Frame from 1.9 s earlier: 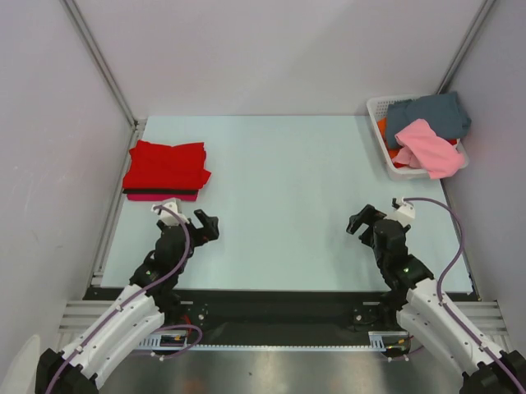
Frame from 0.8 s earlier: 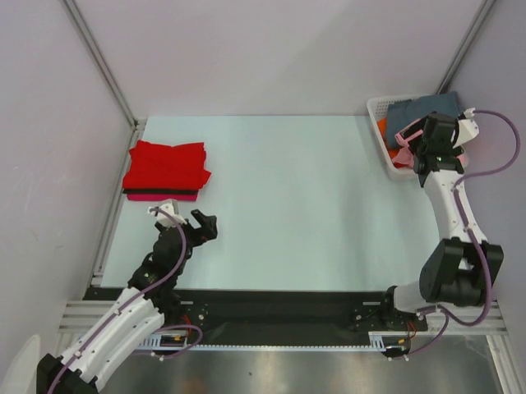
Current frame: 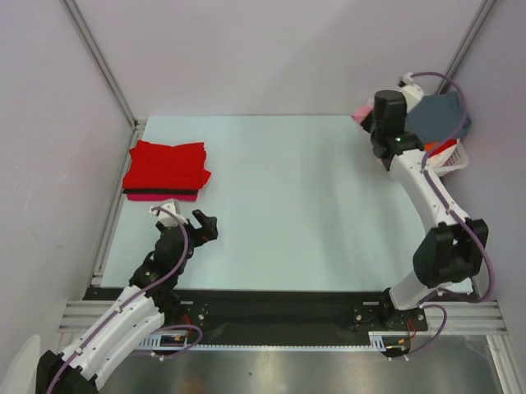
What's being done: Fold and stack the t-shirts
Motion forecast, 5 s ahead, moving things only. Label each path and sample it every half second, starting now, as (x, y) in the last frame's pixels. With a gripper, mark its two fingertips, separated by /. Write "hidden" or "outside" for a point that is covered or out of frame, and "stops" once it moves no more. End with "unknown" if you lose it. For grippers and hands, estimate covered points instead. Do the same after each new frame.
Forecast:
pink t-shirt: (382, 131) (314, 148) (322, 218) (322, 223) (322, 223) (322, 223) (322, 223) (322, 223) (321, 225) stops
robot's left gripper: (190, 225)/(214, 218) (191, 225)/(215, 218) (203, 227)/(227, 226) (232, 233)/(250, 236) (260, 246)/(273, 244) (283, 242)/(285, 241) (287, 246)/(288, 246) (272, 247)/(290, 245) (281, 241)/(282, 241) (282, 238)/(282, 238) (280, 236)/(280, 236)
robot's right gripper: (373, 117)/(373, 117) (358, 107)/(380, 118) (341, 192)/(365, 201) (356, 208)/(369, 215) (359, 210)/(368, 214) (358, 209)/(368, 213) (343, 203)/(354, 208) (333, 179)/(352, 184) (326, 179)/(343, 181) (327, 181)/(340, 181) (334, 183)/(334, 183)

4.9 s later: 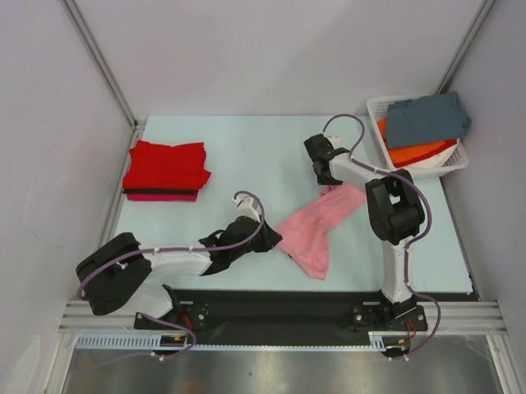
pink t-shirt: (319, 227) (312, 208) (302, 187) (286, 179) (278, 191) (287, 231) (284, 199) (284, 192) stops
robot's left gripper: (281, 236)/(281, 236) (265, 222)/(265, 222) (210, 167)/(210, 167) (202, 189)/(202, 189) (142, 152)/(142, 152) (160, 149)/(160, 149) (189, 144)/(210, 128) (186, 191)/(204, 174) (199, 225)/(214, 209) (198, 251)/(215, 233) (203, 261)/(220, 245)
robot's right gripper: (331, 183)/(337, 183) (342, 167)/(342, 167) (397, 128)/(397, 128) (399, 180)/(399, 180) (434, 139)/(434, 139) (433, 156)/(433, 156) (406, 119)/(416, 144) (390, 183)/(402, 207) (380, 231)/(389, 246) (375, 244)/(383, 255) (378, 242)/(381, 247)

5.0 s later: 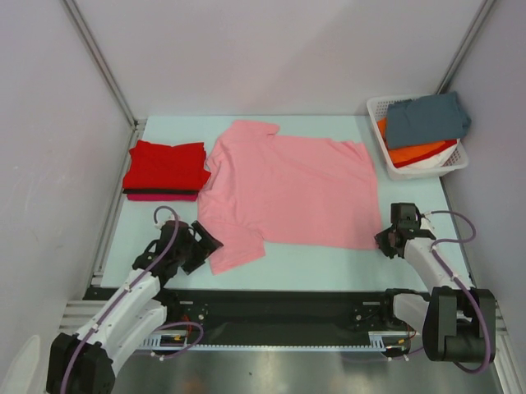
pink t-shirt: (284, 192) (284, 192) (284, 192) (284, 192) (287, 188) (280, 163) (223, 213) (286, 242) (285, 94) (288, 122) (289, 156)
robot's left gripper: (203, 261)/(221, 245) (208, 266)/(224, 251) (210, 270)/(221, 260) (216, 267)/(216, 267) (219, 229)/(219, 229) (188, 147)/(188, 147) (61, 129)/(61, 129) (203, 123)/(203, 123) (197, 5)/(197, 5) (211, 91)/(211, 91) (206, 162)/(206, 162)
robot's right gripper: (379, 243)/(381, 246) (381, 243)/(381, 243) (380, 247)/(380, 247) (379, 247)/(379, 247) (370, 224)/(370, 224) (385, 158)/(385, 158) (430, 142)/(430, 142) (386, 148)/(386, 148) (416, 61)/(416, 61) (386, 120)/(386, 120) (376, 179)/(376, 179)

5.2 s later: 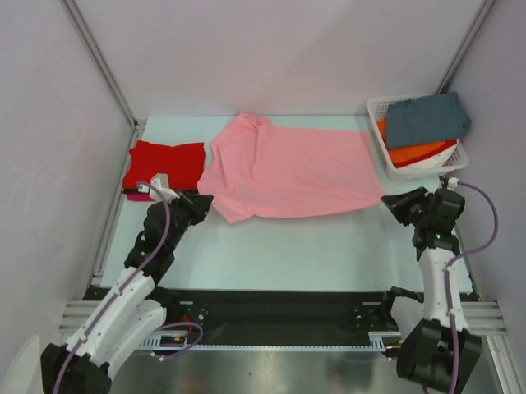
pink t-shirt: (288, 170) (292, 185) (292, 187) (293, 181) (293, 175) stops
robot's left gripper: (210, 195)/(210, 195) (206, 222)/(206, 222) (208, 229)/(208, 229) (210, 202)/(210, 202) (219, 171)/(219, 171) (222, 154)/(222, 154) (223, 146)/(223, 146) (223, 145)/(225, 144) (214, 152)/(225, 145) (209, 190)/(218, 182) (206, 191)/(213, 183)
robot's right gripper: (384, 198)/(384, 198) (388, 234)/(388, 234) (382, 240)/(382, 240) (386, 226)/(386, 226) (391, 210)/(391, 210) (387, 203)/(387, 203) (384, 196)/(384, 196) (383, 186)/(386, 193) (386, 193)/(391, 206) (382, 218)/(385, 228) (382, 219)/(382, 219)

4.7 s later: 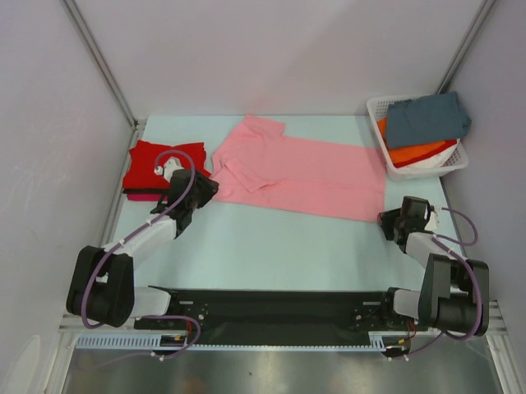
pink t-shirt: (293, 172) (297, 173) (300, 174) (301, 174) (300, 175) (297, 177) (295, 180) (295, 181) (295, 181) (294, 184) (298, 185)
robot's left gripper: (208, 191)/(216, 183) (207, 195)/(213, 188) (211, 203)/(216, 196) (207, 202)/(211, 195) (208, 198)/(208, 198) (200, 201)/(200, 201) (194, 224)/(201, 212) (199, 221)/(205, 211) (204, 215)/(204, 215) (200, 210)/(200, 210) (209, 192)/(209, 192)
robot's right gripper: (380, 215)/(383, 225) (387, 220)/(387, 220) (392, 225)/(392, 225) (392, 224)/(392, 224) (392, 224)/(392, 224) (392, 222)/(392, 222) (390, 222)/(390, 222) (390, 223)/(390, 223) (390, 223)/(390, 223) (390, 227)/(390, 227) (391, 229)/(391, 229)

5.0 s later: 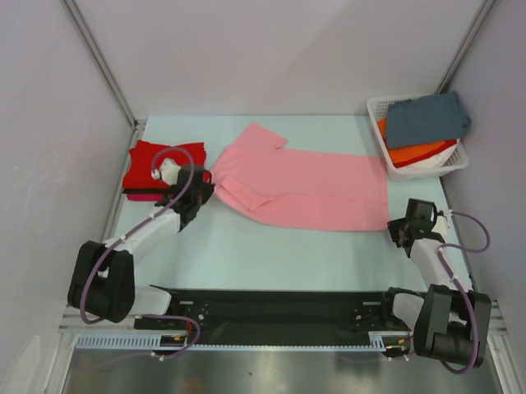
pink t-shirt: (298, 185) (294, 190) (290, 196) (289, 202) (288, 206) stops
robot's left gripper: (209, 184)/(209, 184) (197, 208)/(197, 208) (193, 234)/(193, 234) (190, 234)/(190, 234) (185, 242)/(188, 238) (178, 229)/(192, 215) (199, 168)/(222, 159) (230, 127)/(251, 122) (237, 144)/(256, 137) (243, 145)/(255, 139) (250, 145)/(250, 145)
robot's right gripper: (391, 228)/(391, 228) (395, 230)/(395, 230) (392, 236)/(392, 236) (393, 244)/(393, 244) (394, 251)/(394, 252) (397, 219)/(404, 229) (362, 185)/(373, 189) (356, 176)/(373, 181) (355, 178)/(371, 183) (359, 180)/(373, 186) (358, 184)/(370, 190)

